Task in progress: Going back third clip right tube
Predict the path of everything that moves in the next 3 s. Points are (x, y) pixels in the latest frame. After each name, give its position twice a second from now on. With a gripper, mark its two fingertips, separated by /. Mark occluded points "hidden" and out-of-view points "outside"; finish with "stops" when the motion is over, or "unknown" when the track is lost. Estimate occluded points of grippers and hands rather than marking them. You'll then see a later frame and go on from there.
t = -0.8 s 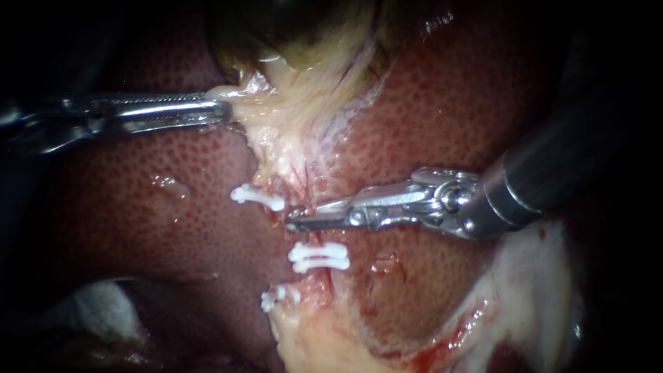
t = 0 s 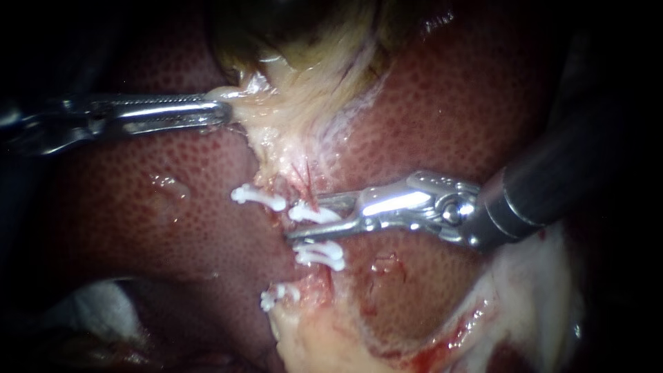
white surgical clip: (314, 213) (311, 217) (307, 221) (310, 218) (315, 214) (319, 214) (332, 217)
gallbladder with tubes: (304, 79) (304, 79) (304, 79) (304, 79) (304, 79) (306, 80) (316, 89)
left gripper: (227, 104)/(229, 115) (227, 105)/(229, 115) (227, 105)/(229, 116) (227, 106)/(229, 116) (227, 106)/(229, 117) (232, 109)/(234, 120) (276, 137)/(278, 149)
right gripper: (298, 203)/(286, 237) (299, 212)/(290, 251) (299, 220)/(293, 265) (328, 207)/(324, 255) (363, 189)/(360, 239) (393, 178)/(393, 234) (399, 179)/(401, 236)

